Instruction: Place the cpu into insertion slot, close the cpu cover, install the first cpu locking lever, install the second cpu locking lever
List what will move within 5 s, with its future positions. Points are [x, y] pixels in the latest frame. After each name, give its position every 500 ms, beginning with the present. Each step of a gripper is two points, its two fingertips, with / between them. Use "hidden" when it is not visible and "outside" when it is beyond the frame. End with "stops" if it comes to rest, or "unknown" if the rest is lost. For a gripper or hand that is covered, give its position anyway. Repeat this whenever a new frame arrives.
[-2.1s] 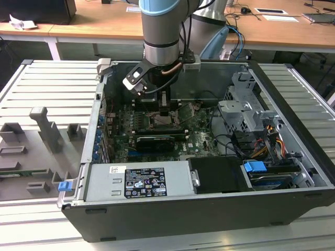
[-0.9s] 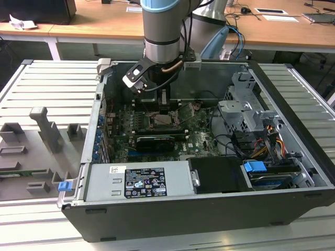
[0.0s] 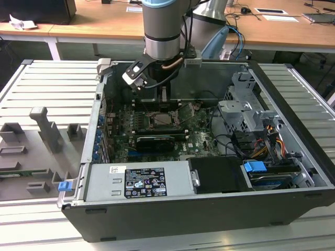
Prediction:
gripper: [164, 114]/[164, 114] [164, 113]/[164, 113] [164, 113]/[164, 112] [164, 111]/[164, 111] [164, 110]/[164, 110] [164, 110]/[164, 110] [165, 109]/[165, 109] [165, 107]/[165, 107] stops

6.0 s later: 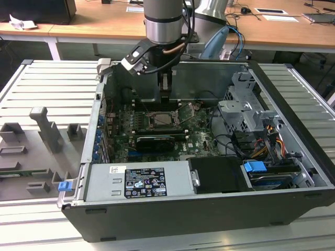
gripper: [165, 105]/[165, 104] [165, 104]/[165, 103] [166, 103]/[166, 103] [167, 103]/[167, 103] [169, 103]/[169, 103] [169, 103]/[169, 103] [171, 102]/[171, 102] [174, 102]/[174, 102] [175, 102]/[175, 102] [176, 101]/[176, 101] [179, 101]/[179, 101]

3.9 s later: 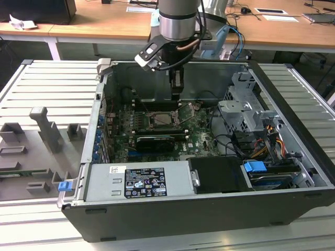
gripper: [175, 102]/[175, 102] [176, 102]/[176, 101] [178, 101]/[178, 101] [183, 103]/[183, 103] [184, 105]/[184, 105] [187, 106]/[187, 106] [193, 107]/[193, 107] [195, 107]/[195, 107] [196, 107]/[196, 107] [199, 107]/[199, 107] [201, 107]/[201, 107]

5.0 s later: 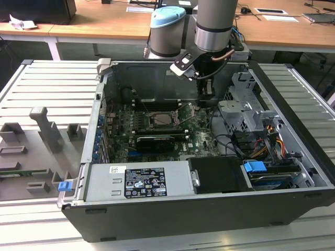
metal CPU socket cover: [185, 113] [185, 113] [184, 113] [184, 112] [183, 112] [182, 112] [182, 111] [181, 111] [180, 111] stops
gripper: [201, 107]/[201, 107] [201, 110]/[201, 110] [200, 112]/[200, 112] [196, 112]/[196, 112] [195, 112]/[195, 112] [194, 112]/[194, 112] [192, 112]/[192, 112] [191, 112]/[191, 112] [190, 112]/[190, 112] [189, 112]/[189, 112] [187, 112]/[187, 112]

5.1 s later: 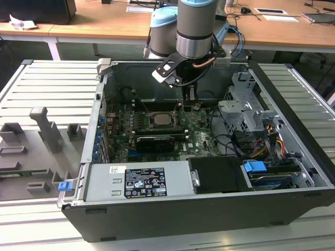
metal CPU socket cover: [178, 110] [177, 110] [176, 110] [172, 113] [163, 120] stops
gripper: [187, 112]/[187, 112] [185, 113]/[185, 112] [183, 113]/[183, 112] [181, 113]/[181, 112] [180, 113]/[179, 113] [178, 113]/[178, 113] [177, 113]/[177, 113] [175, 113]/[175, 113] [174, 113]/[174, 113] [171, 113]/[171, 113] [167, 113]/[167, 113]

